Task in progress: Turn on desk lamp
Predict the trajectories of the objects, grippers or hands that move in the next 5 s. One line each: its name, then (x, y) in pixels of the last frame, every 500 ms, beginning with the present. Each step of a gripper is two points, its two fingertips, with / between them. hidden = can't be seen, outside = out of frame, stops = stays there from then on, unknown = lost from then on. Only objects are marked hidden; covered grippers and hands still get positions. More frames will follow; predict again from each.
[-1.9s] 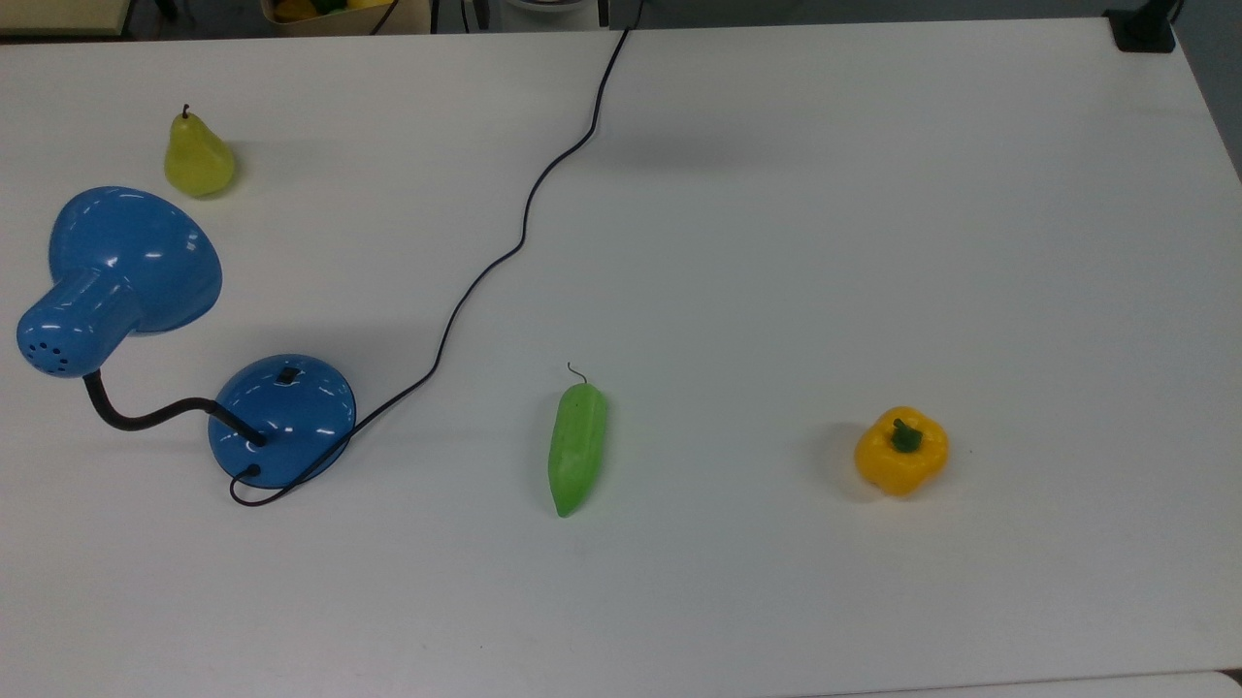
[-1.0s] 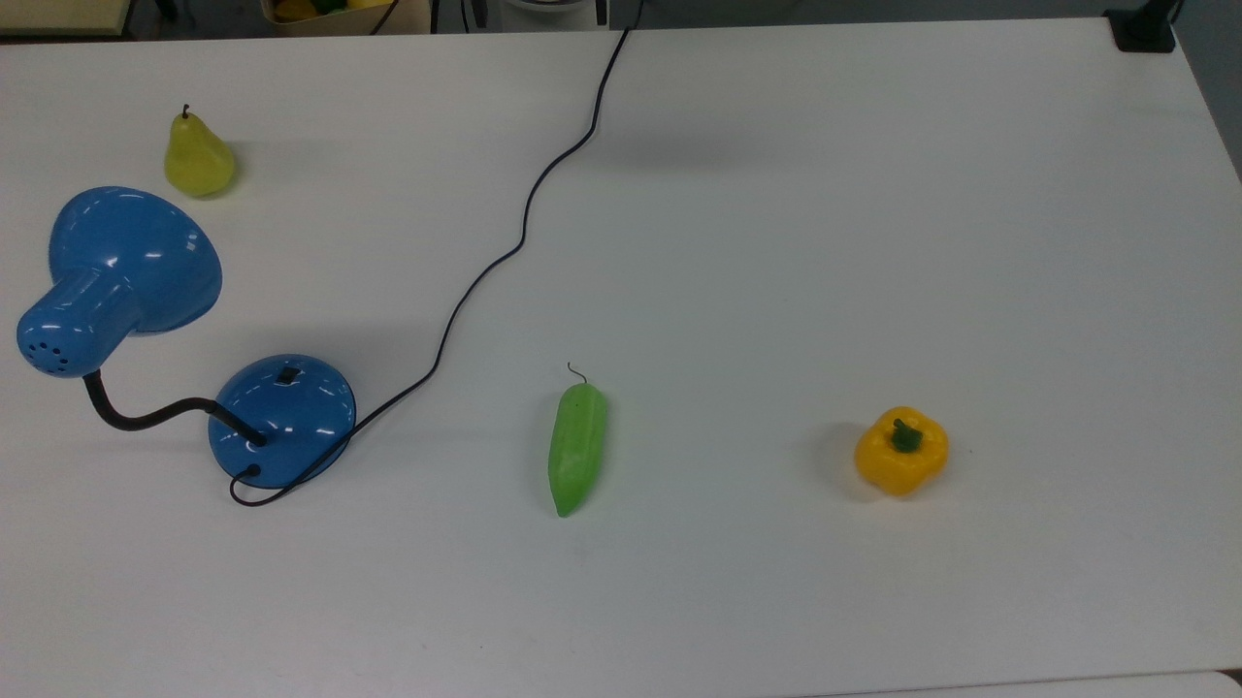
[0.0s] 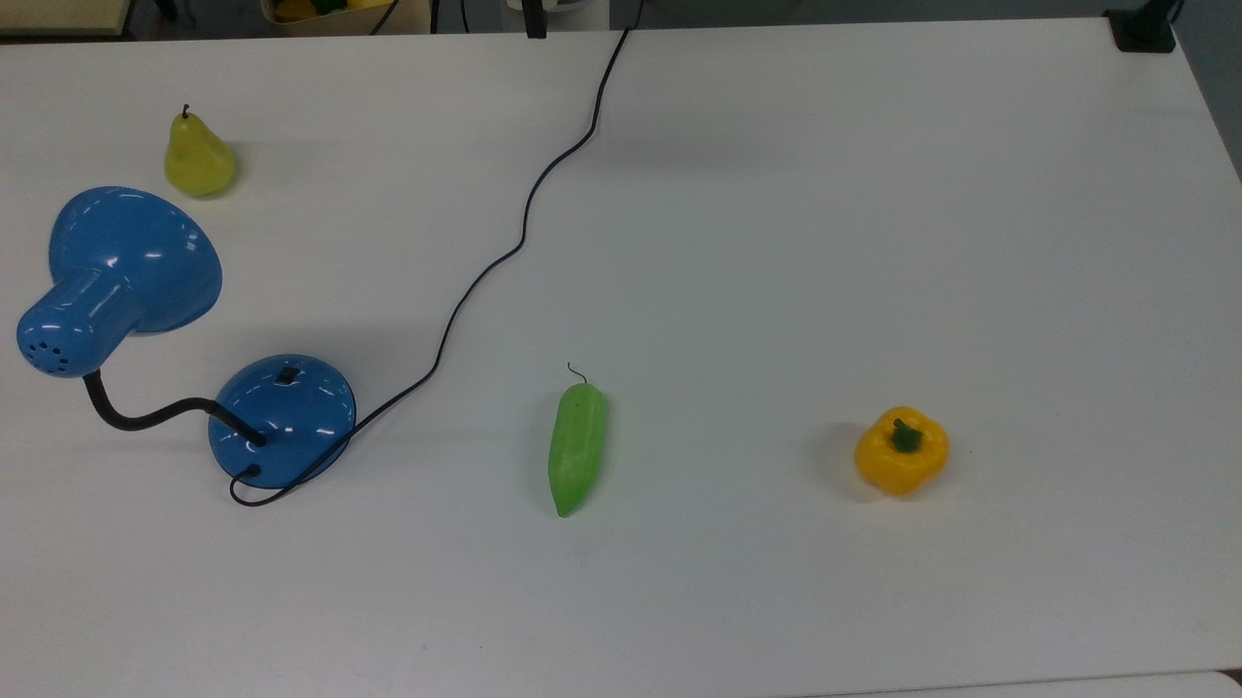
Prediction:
gripper: (536, 31)/(537, 31) (530, 31)/(531, 31) (466, 49)/(467, 49) (390, 133)/(391, 133) (353, 203)/(354, 203) (326, 267)/(326, 267) (285, 310)/(285, 310) (270, 341)/(271, 341) (269, 362)/(269, 362) stops

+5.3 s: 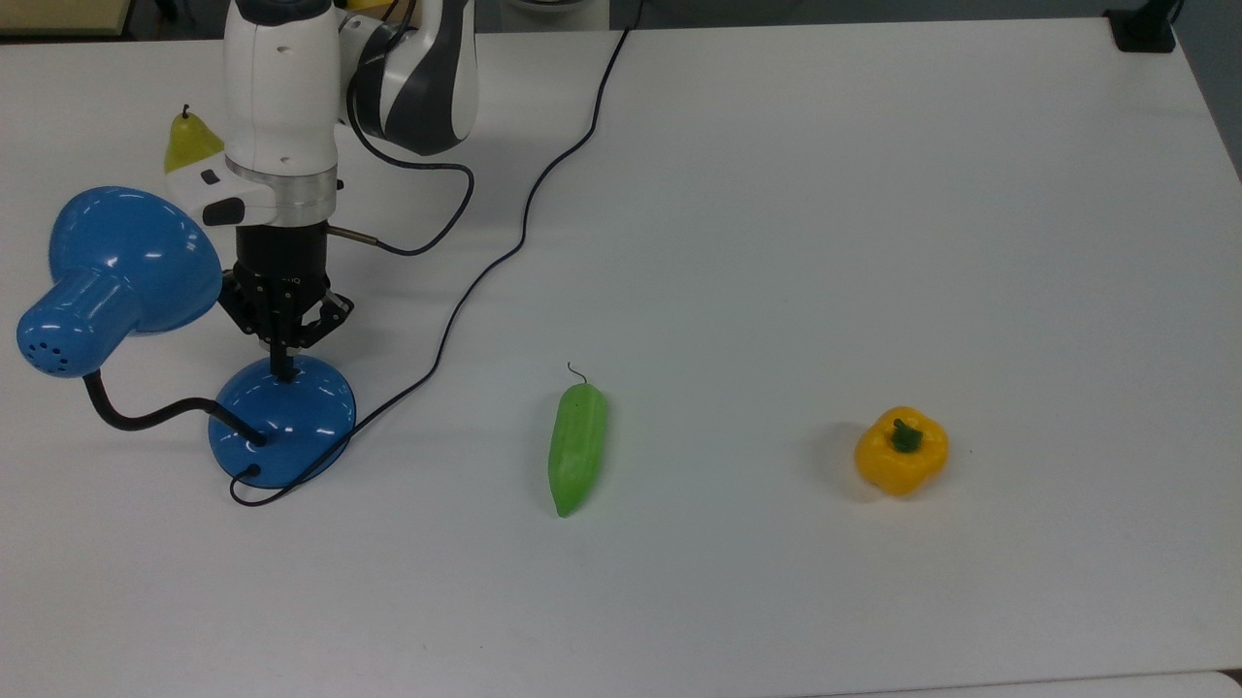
gripper: (281, 370)/(282, 370) (281, 375)/(282, 375) (279, 378)/(280, 378) (279, 380)/(279, 381) (279, 381)/(280, 381) (282, 378)/(283, 378) (335, 332)/(336, 333) (372, 205)/(408, 209) (343, 44)/(437, 54) outside outside

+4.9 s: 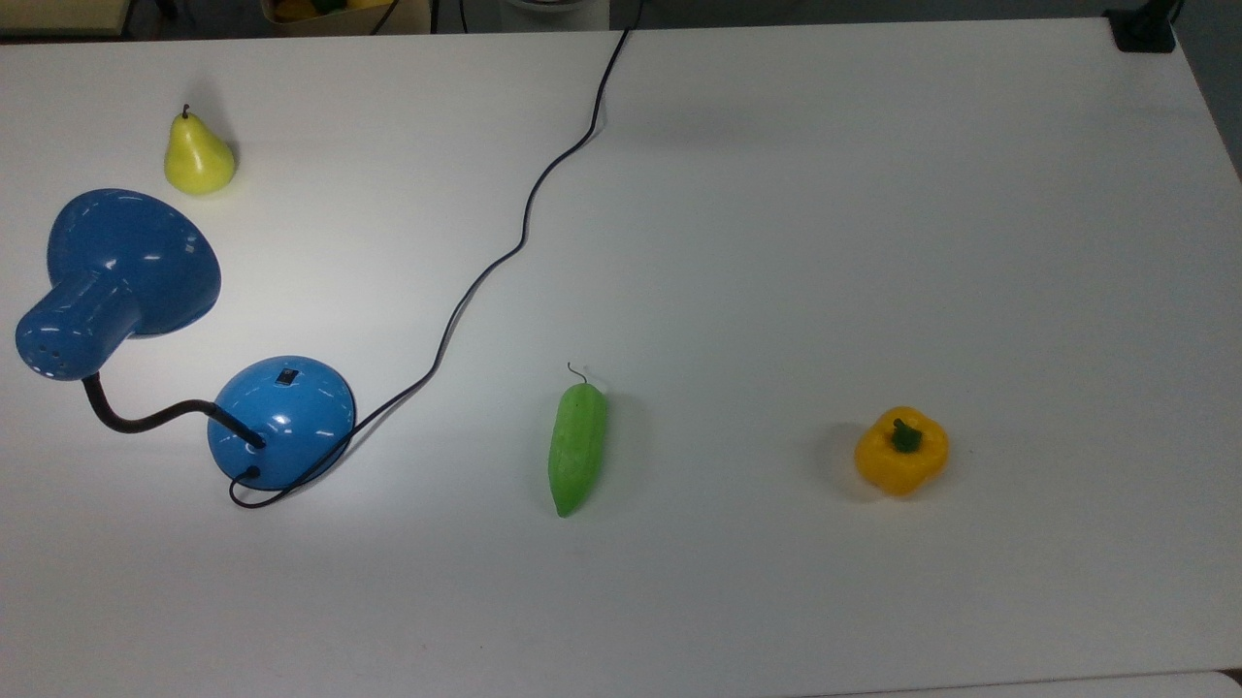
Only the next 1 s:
gripper: outside (483, 46)/(590, 36) (441, 57)/(548, 43)

